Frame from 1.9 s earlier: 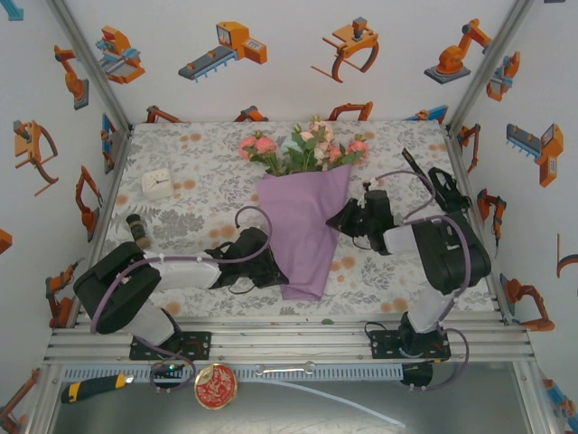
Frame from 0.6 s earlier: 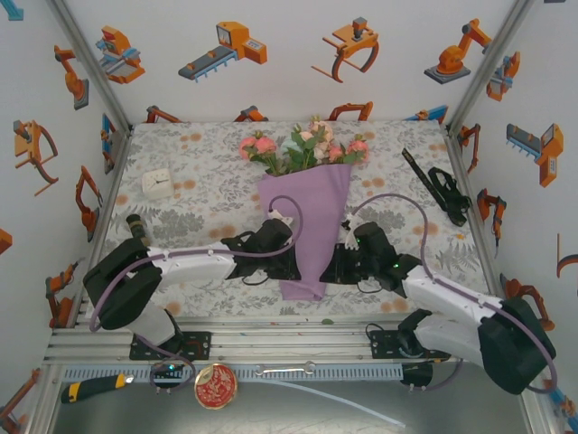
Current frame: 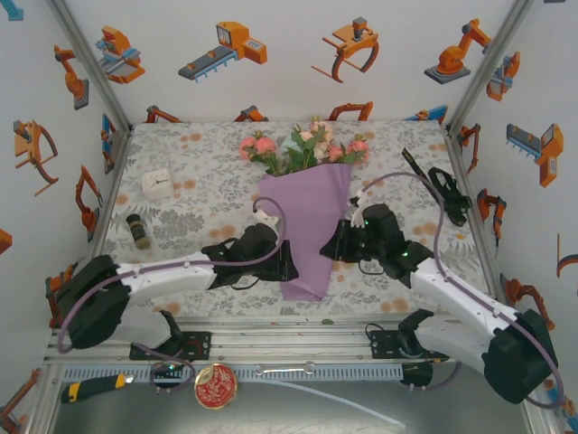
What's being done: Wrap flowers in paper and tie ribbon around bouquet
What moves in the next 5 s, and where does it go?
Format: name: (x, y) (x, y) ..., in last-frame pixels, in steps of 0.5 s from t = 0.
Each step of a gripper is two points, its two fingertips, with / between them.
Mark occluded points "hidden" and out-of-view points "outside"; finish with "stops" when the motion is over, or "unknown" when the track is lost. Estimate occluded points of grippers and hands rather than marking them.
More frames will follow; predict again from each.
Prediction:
black ribbon with gold lettering: (444, 190) (444, 190) (444, 190) (444, 190) (444, 191) (425, 194) (400, 199) (380, 204) (353, 208) (300, 210) (300, 211)
robot's left gripper: (283, 257)/(296, 258) (239, 204)/(261, 210) (232, 197)/(263, 210) (236, 196)/(267, 209) (236, 196)/(268, 207) (237, 191)/(268, 201) (245, 160)/(259, 139) (273, 173)/(277, 154) (212, 153)/(212, 153) (131, 193)/(131, 193) (132, 197)/(132, 197)
robot's right gripper: (325, 237)/(333, 237) (376, 178)/(391, 184) (415, 141)/(434, 146) (411, 154)/(430, 155) (417, 161)/(426, 162) (401, 157)/(401, 157) (321, 159)/(321, 159) (290, 169)/(290, 169) (327, 150)/(334, 150) (391, 187)/(407, 193) (396, 202)/(408, 205)

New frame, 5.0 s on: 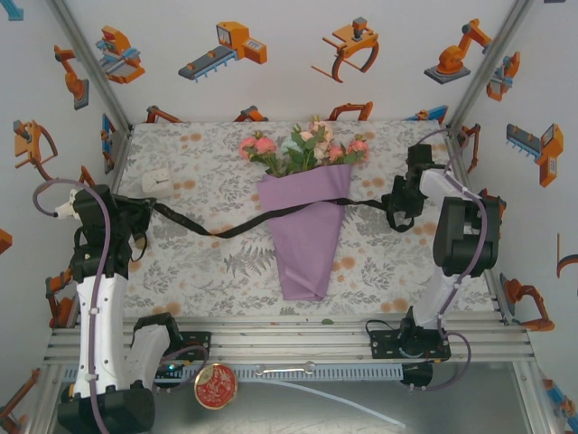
black ribbon with gold lettering: (300, 211) (300, 211) (299, 211) (273, 255) (288, 273) (293, 269) (293, 262) stops
robot's left gripper: (132, 197)/(132, 197) (133, 197)/(133, 197) (127, 200)/(127, 200) outside (49, 205)/(49, 205) (138, 183)/(147, 168) (191, 194)/(208, 177) (254, 231)/(274, 220) (273, 229)/(278, 226) (277, 217)/(277, 217) (273, 235)/(273, 235)
robot's right gripper: (396, 202)/(409, 205) (385, 186)/(397, 191) (394, 180)/(394, 180) (528, 149)/(528, 149) (484, 176)/(484, 176) (440, 178)/(454, 189) (395, 209)/(409, 219) (357, 228)/(371, 237) (327, 226)/(336, 234) (329, 219)/(330, 220) (329, 235)/(331, 236)

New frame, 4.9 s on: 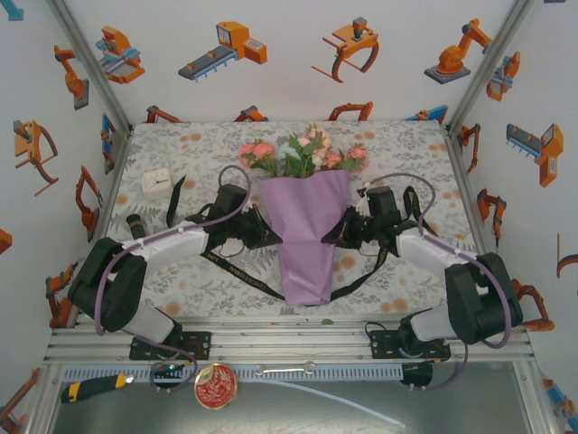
black ribbon with gold lettering: (293, 259) (293, 259) (293, 259) (293, 259) (295, 256) (299, 250) (303, 231) (286, 231) (282, 233) stops
robot's left gripper: (273, 228)/(273, 228) (263, 241)/(272, 235) (218, 225)/(236, 214) (179, 252)/(197, 235) (174, 243)/(182, 233) (169, 214)/(169, 214) (171, 194)/(171, 194) (191, 198)/(191, 198) (191, 205)/(191, 205) (190, 208)/(190, 208) (192, 209)/(192, 209)
robot's right gripper: (329, 229)/(330, 229) (330, 236)/(342, 244) (391, 217)/(404, 228) (397, 209)/(398, 210) (394, 203)/(395, 204) (398, 197)/(398, 197) (398, 189)/(398, 189) (263, 191)/(280, 189) (300, 187)/(317, 188) (293, 207)/(310, 199) (295, 216)/(304, 212)

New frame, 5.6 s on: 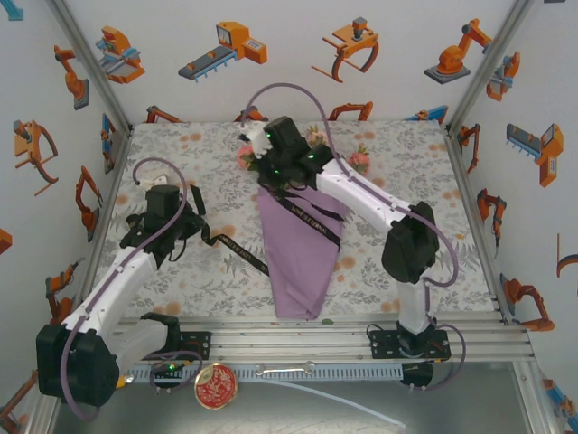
black ribbon with gold lettering: (271, 228) (251, 240) (249, 243) (257, 240) (264, 239) stops
robot's left gripper: (190, 208)/(190, 208) (186, 208)/(186, 208) (186, 234)/(186, 234) (285, 166)/(285, 166) (290, 182)/(302, 189) (253, 198)/(269, 208) (251, 197)/(272, 210) (252, 198)/(273, 214) (274, 210)/(291, 230) (254, 203)/(276, 222) (258, 205)/(279, 225)
robot's right gripper: (255, 169)/(255, 169) (230, 182)/(241, 172) (279, 167)/(294, 161) (338, 165)/(357, 166) (338, 181)/(354, 180) (288, 207)/(301, 199) (282, 233)/(288, 227) (297, 193)/(297, 193) (278, 204)/(293, 196) (273, 235)/(281, 224) (280, 211)/(280, 211)

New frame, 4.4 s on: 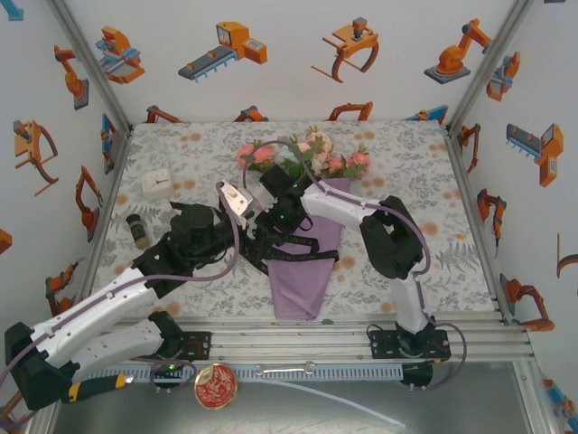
black ribbon with gold lettering: (266, 243) (265, 240) (264, 237) (263, 234) (267, 234) (269, 235) (269, 237) (269, 237) (272, 235) (279, 244) (279, 244)
robot's left gripper: (255, 203)/(276, 222) (255, 203)/(277, 223) (295, 225)/(306, 243) (306, 240)/(315, 258) (310, 246)/(310, 246) (314, 229)/(314, 229) (313, 209)/(313, 209) (313, 206)/(313, 206) (309, 204)/(310, 205) (251, 200)/(263, 197) (202, 224)/(216, 212)
robot's right gripper: (270, 234)/(282, 222) (279, 222)/(279, 222) (324, 142)/(324, 142) (315, 159)/(315, 159) (318, 160)/(318, 160) (308, 218)/(318, 221) (325, 222)/(335, 224) (298, 230)/(310, 229) (328, 212)/(328, 212) (352, 210)/(352, 210) (347, 204)/(347, 204)

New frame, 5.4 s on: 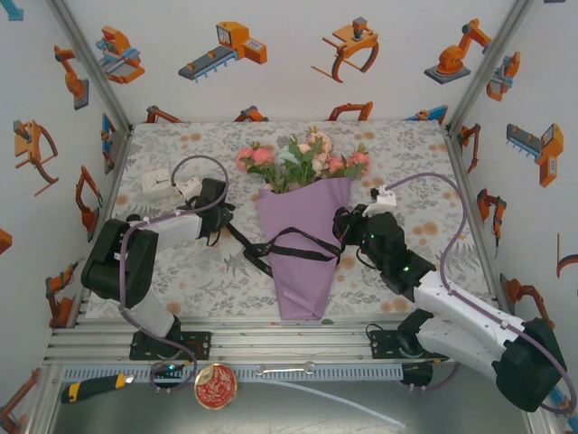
flower bouquet in purple paper: (303, 221) (303, 221) (305, 212) (304, 217) (303, 218) (303, 218) (301, 217) (301, 205) stops
black ribbon with gold lettering: (279, 243) (293, 234) (302, 252) (299, 254) (298, 254) (298, 254) (297, 254) (297, 253) (299, 252) (300, 250) (302, 249)
robot's left gripper: (210, 211)/(217, 206) (163, 210)/(163, 210) (123, 243)/(123, 243) (172, 226)/(184, 206) (221, 259)/(233, 237) (243, 264)/(247, 242) (241, 251)/(241, 251) (204, 250)/(204, 250) (192, 251)/(192, 251) (233, 206)/(234, 205) (239, 205)/(241, 205)
robot's right gripper: (346, 207)/(346, 207) (428, 198)/(428, 198) (482, 241)/(482, 241) (428, 191)/(434, 205) (355, 253)/(362, 269) (348, 248)/(350, 264) (354, 254)/(354, 254) (397, 256)/(397, 256) (403, 251)/(403, 251) (359, 193)/(374, 195) (249, 233)/(260, 223)

